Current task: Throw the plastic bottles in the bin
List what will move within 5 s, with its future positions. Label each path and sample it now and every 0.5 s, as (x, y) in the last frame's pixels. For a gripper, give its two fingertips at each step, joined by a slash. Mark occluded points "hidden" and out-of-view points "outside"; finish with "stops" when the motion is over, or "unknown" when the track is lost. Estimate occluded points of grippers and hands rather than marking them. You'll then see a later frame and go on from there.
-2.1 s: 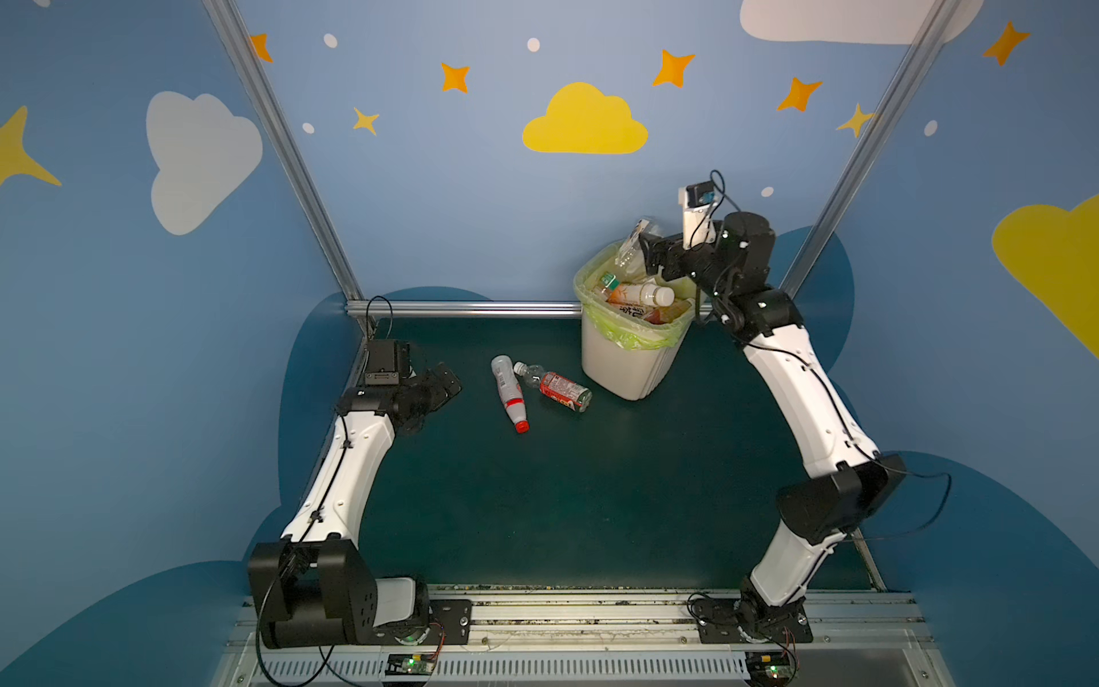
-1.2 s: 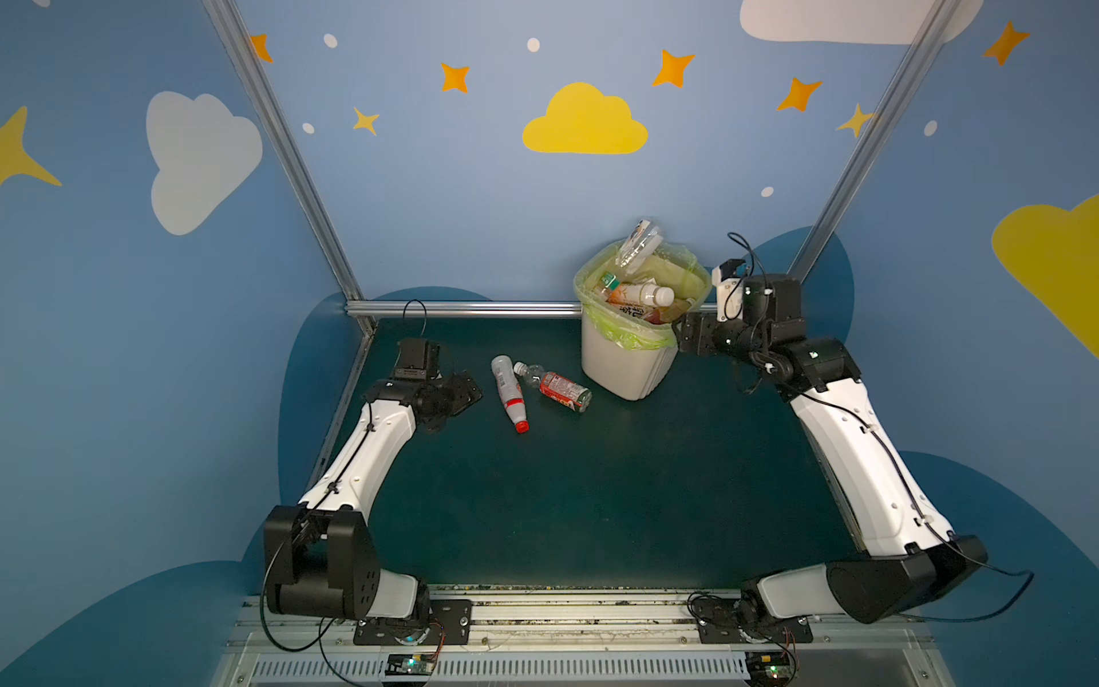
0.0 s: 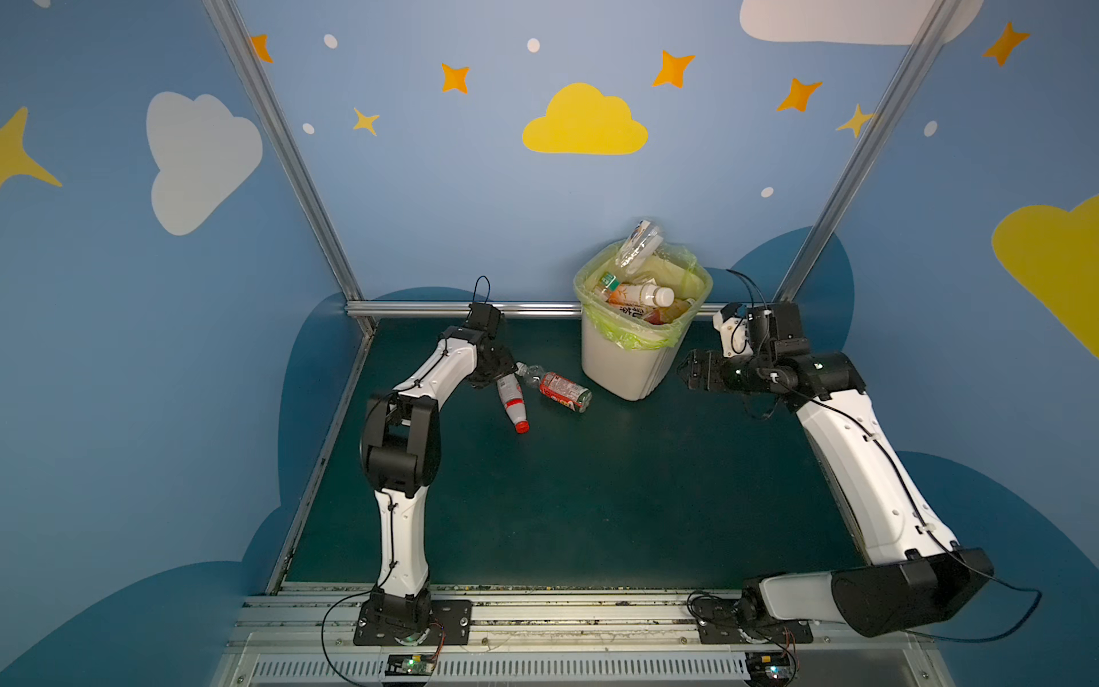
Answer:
white bottle with red cap: (510, 393) (510, 393) (510, 393) (508, 395) (491, 385) (536, 327) (613, 249) (611, 280) stops
left gripper: (513, 369)/(495, 376) (520, 360)/(490, 372) (517, 365)/(486, 375) (512, 371)/(484, 380) (492, 359)/(468, 370) (537, 307)/(526, 299) (618, 239)/(625, 201) (603, 286)/(602, 255) (546, 313)/(539, 276) (477, 394)/(463, 364) (474, 433)/(458, 407)
right gripper: (690, 388)/(690, 354) (694, 389)/(694, 355) (699, 388)/(699, 354) (701, 388)/(701, 354) (699, 386)/(699, 352) (700, 381)/(700, 346) (702, 376)/(702, 340) (707, 377)/(707, 344) (696, 382)/(694, 354) (648, 398)/(623, 377) (575, 410)/(550, 389)

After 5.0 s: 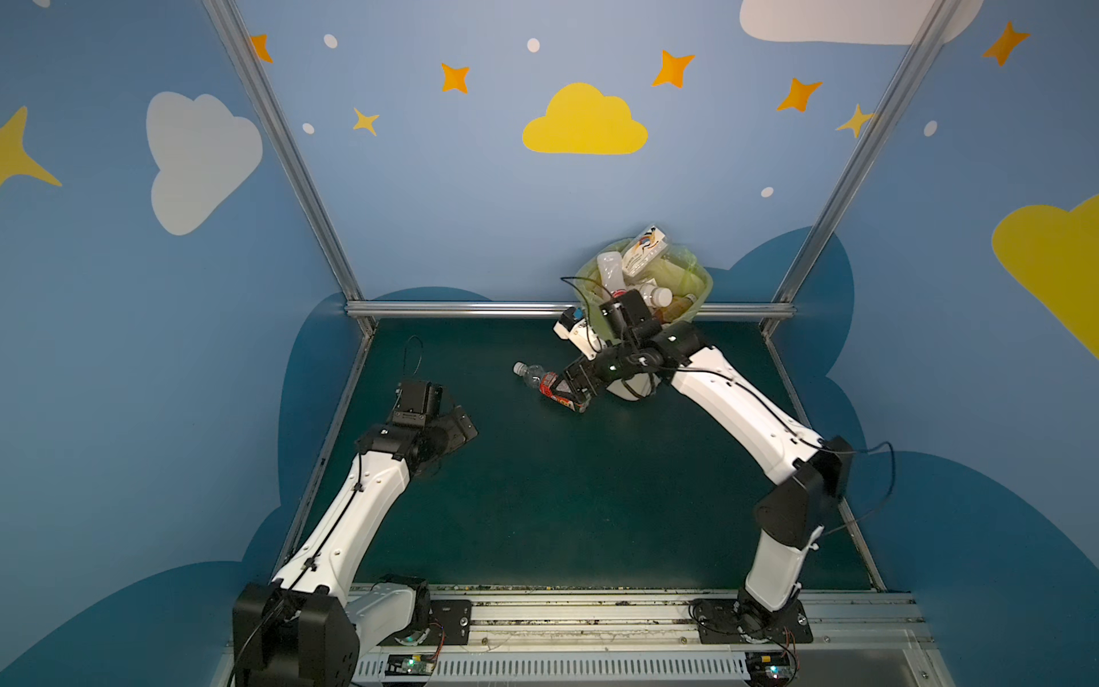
clear bottle with red label: (555, 386) (555, 386) (555, 386) (554, 387) (552, 391) (549, 398) (552, 334) (638, 232) (691, 223) (675, 252) (677, 251)
left gripper: (476, 433)/(460, 407) (450, 429)/(433, 402) (434, 421)/(417, 395) (424, 421)/(407, 395) (426, 421)/(409, 395) (428, 421)/(410, 395) (430, 422)/(413, 396) (436, 414)/(418, 390) (447, 404)/(428, 379) (454, 403)/(435, 377) (464, 404)/(446, 376)
right gripper: (577, 410)/(551, 390) (548, 401)/(540, 379) (552, 402)/(552, 378) (556, 402)/(562, 381) (556, 405)/(565, 386) (553, 410)/(563, 393) (564, 359)/(553, 337) (645, 287)/(625, 247) (690, 262)/(685, 220) (713, 263)/(709, 223) (713, 267)/(712, 233)

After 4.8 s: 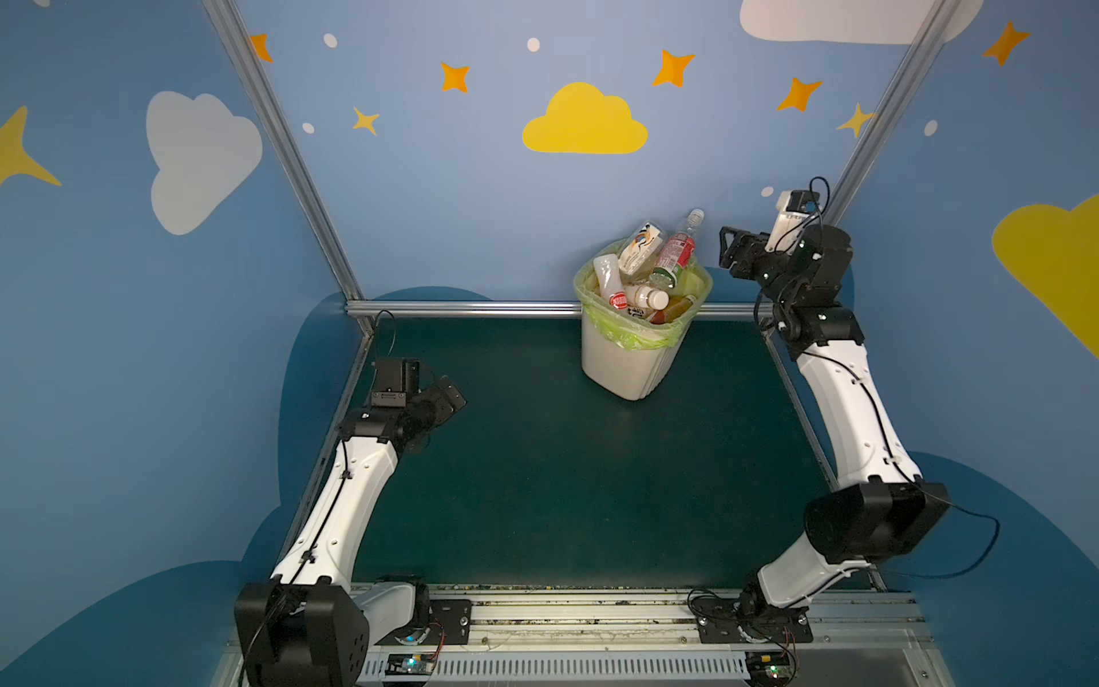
white bottle with red cap: (610, 283) (610, 283) (610, 283) (610, 283) (610, 283) (599, 285) (587, 288) stops
clear bottle with red label: (677, 252) (677, 250) (677, 247) (675, 247) (675, 247) (660, 252) (645, 257) stops
white bin with green liner: (637, 325) (637, 325) (637, 325) (637, 325) (637, 325) (627, 327) (617, 329) stops
clear bottle with green cap: (639, 251) (637, 250) (635, 249) (635, 249) (635, 249) (623, 249) (610, 249) stops
left gripper: (464, 404)/(445, 376) (465, 404)/(447, 376) (467, 405)/(450, 376) (467, 405)/(450, 376) (467, 412)/(448, 383) (463, 418)/(444, 388) (459, 424)/(440, 393) (457, 430)/(439, 399) (458, 437)/(442, 406) (438, 453)/(414, 440) (453, 432)/(398, 436)
right gripper: (723, 264)/(721, 228) (698, 271)/(698, 240) (673, 277)/(675, 251) (692, 280)/(691, 251) (721, 245)/(708, 219) (698, 250)/(682, 227) (670, 259)/(652, 238) (690, 286)/(671, 260) (740, 325)/(723, 290) (756, 371)/(742, 338) (742, 408)/(735, 378)

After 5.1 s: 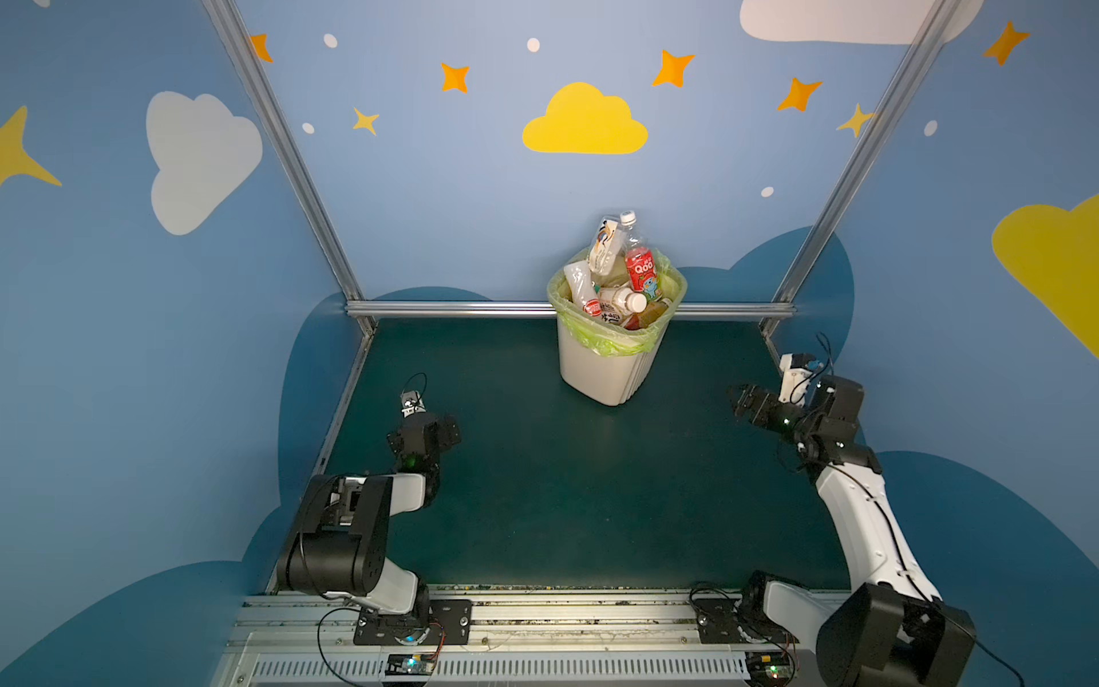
right gripper: (738, 417)/(733, 388) (716, 457)/(720, 431) (702, 426)/(761, 431) stops

